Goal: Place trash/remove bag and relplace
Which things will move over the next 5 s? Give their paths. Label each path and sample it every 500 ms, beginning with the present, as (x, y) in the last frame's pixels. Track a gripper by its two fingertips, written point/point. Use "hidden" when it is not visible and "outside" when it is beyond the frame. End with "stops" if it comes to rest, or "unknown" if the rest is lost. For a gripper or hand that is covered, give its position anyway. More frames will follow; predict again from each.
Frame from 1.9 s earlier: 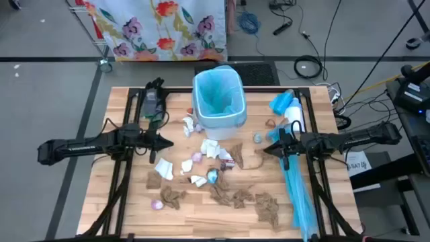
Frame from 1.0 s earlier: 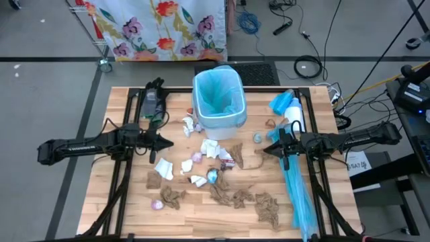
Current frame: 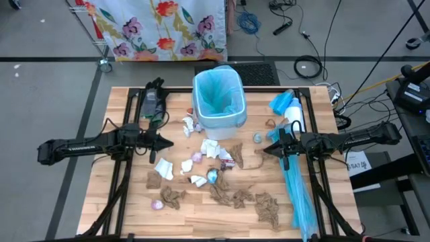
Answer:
robot's right gripper: (263, 150)/(263, 150) (263, 150)/(263, 150) (263, 150)/(263, 150) (263, 150)/(263, 150) (263, 150)/(263, 150) (261, 142)/(261, 142) (252, 123)/(252, 123) (256, 127)/(256, 127) (258, 154)/(258, 154) (268, 187)/(270, 185) (263, 202)/(268, 195)

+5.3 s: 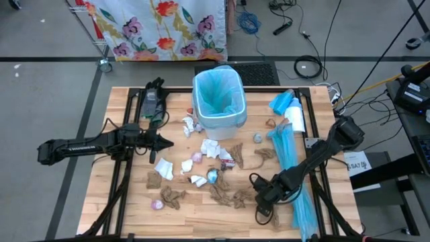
large crumpled brown paper towel: (267, 209) (266, 199) (263, 161) (241, 112) (218, 94) (213, 92) stops
robot's left gripper: (175, 146)/(174, 146) (175, 146)/(174, 146) (175, 145)/(175, 146) (175, 143)/(175, 144) (171, 135)/(171, 136) (163, 133)/(163, 134) (162, 138)/(162, 138) (168, 148)/(168, 148) (173, 155)/(173, 155) stops
robot's right gripper: (263, 205)/(268, 197) (263, 196)/(263, 196) (262, 157)/(262, 157) (236, 103)/(236, 103) (218, 85)/(218, 85) (213, 86)/(217, 83) (230, 88)/(236, 83) (258, 114)/(264, 109) (260, 135)/(265, 130) (255, 139)/(260, 135) (256, 139)/(257, 139)

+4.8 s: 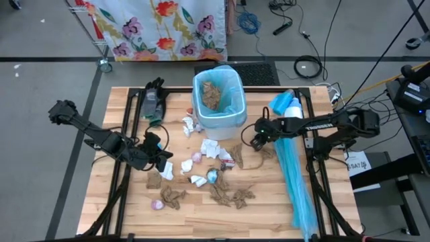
small grey-blue plastic cup: hidden hidden (261, 105) (235, 97) hidden hidden hidden hidden hidden hidden hidden
small bright blue plastic cup: (156, 148) (156, 148) hidden hidden hidden hidden hidden hidden hidden hidden (175, 108)
robot's left gripper: (174, 155)/(174, 155) (174, 155)/(174, 155) (174, 152)/(174, 153) (174, 143)/(176, 145) (172, 140)/(177, 145) (163, 142)/(169, 146) (154, 143)/(161, 147) (154, 145)/(160, 149) (159, 148)/(160, 149) (172, 136)/(173, 137) (178, 108)/(179, 109)
robot's right gripper: (255, 140)/(259, 137) (262, 135)/(262, 135) (263, 105)/(263, 105) (231, 94)/(231, 93) (221, 97)/(224, 94) (224, 96)/(229, 90) (242, 92)/(247, 87) (245, 99)/(249, 94) (246, 104)/(250, 98) (267, 115)/(272, 109) (261, 136)/(267, 131)

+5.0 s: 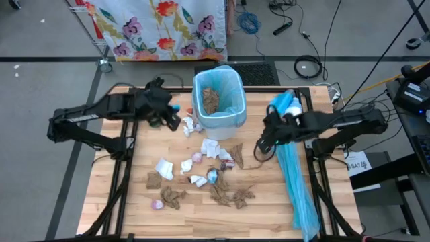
large crumpled brown paper towel: (210, 101) (210, 101) (210, 101) (212, 102) (212, 102) (212, 102) (212, 103) (213, 103) (215, 104) (220, 103) (226, 102)
small bright blue plastic cup: (175, 108) (198, 89) (214, 91) hidden hidden hidden hidden hidden hidden hidden hidden
trash bin with blue liner: (219, 102) (219, 102) (219, 102) (219, 102) (219, 102) (219, 102) (221, 102) (222, 102) (224, 101) (230, 100) (235, 99)
robot's left gripper: (178, 108)/(179, 109) (199, 91)/(201, 92) (215, 88)/(218, 93) (211, 88)/(216, 95) (180, 95)/(184, 104) (182, 122)/(186, 129) (191, 128)/(193, 136) (198, 129)/(199, 137) (200, 121)/(203, 129) (204, 119)/(207, 127) (208, 125)/(208, 126)
robot's right gripper: (261, 136)/(267, 131) (247, 153)/(252, 150) stops

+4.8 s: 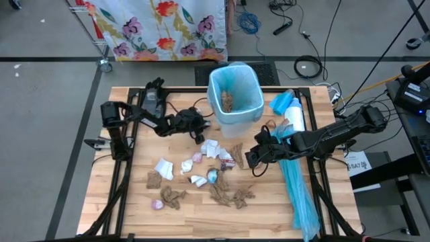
small lilac plastic cup: (206, 124) (199, 123) (197, 106) (214, 87) hidden hidden hidden hidden hidden hidden hidden
twisted brown paper strip: (263, 156) (263, 156) (263, 156) (263, 156) (263, 156) (263, 156) (263, 156) (263, 156) (263, 156) (261, 142) (253, 108)
robot's left gripper: (208, 125)/(209, 127) (203, 123)/(204, 123) (194, 103)/(194, 104) (216, 84)/(217, 85) (231, 75)/(235, 82) (213, 92)/(217, 100) (199, 122)/(203, 129) (188, 138)/(192, 144) (182, 148)/(186, 153) (177, 143)/(182, 149) (178, 137)/(182, 142)
robot's right gripper: (246, 153)/(250, 150) (246, 153)/(251, 150) (247, 153)/(252, 150) (246, 153)/(251, 150) (245, 153)/(250, 150) (252, 157)/(257, 153) (265, 157)/(269, 152) (264, 156)/(267, 151) (263, 158)/(263, 158) (265, 144)/(265, 144) (255, 108)/(255, 108)

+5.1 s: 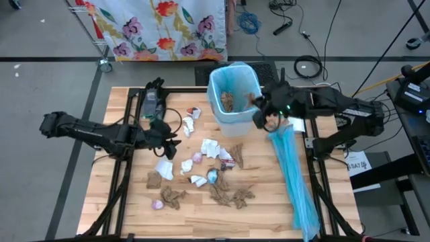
twisted brown paper strip: (252, 101) (238, 105) stops
red and white wrapper: (193, 112) (193, 112) (193, 112) (193, 112) (193, 112) (195, 112) (200, 112) (191, 96) (212, 76) (222, 93) (233, 110)
robot's left gripper: (178, 136)/(182, 141) (180, 129)/(184, 134) (179, 123)/(183, 128) (187, 114)/(191, 119) (189, 112)/(193, 116) (194, 112)/(198, 115) (201, 111)/(201, 111) (191, 96)/(191, 96) (209, 76)/(209, 76) (229, 83)/(231, 87) (213, 92)/(216, 98)
robot's right gripper: (253, 101)/(253, 101) (243, 91)/(246, 88) (251, 94)/(257, 89) (260, 109)/(266, 104) (262, 114)/(268, 110) (262, 117)/(268, 113) (265, 117)/(272, 113) (269, 141)/(275, 137) (256, 157)/(261, 153) (255, 158)/(260, 154) (252, 157)/(257, 152)

